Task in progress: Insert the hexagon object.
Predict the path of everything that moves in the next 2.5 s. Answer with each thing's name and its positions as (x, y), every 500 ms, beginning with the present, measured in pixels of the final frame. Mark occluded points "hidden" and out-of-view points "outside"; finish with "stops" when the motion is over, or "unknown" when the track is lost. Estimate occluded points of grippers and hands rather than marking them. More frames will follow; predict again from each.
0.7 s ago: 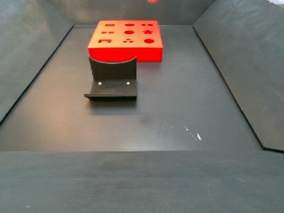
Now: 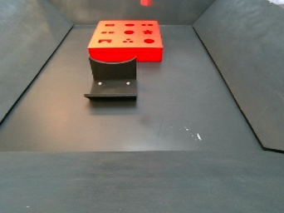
red hexagon peg: (146, 3) (146, 5) (147, 9) (148, 15) (149, 21) (149, 23)

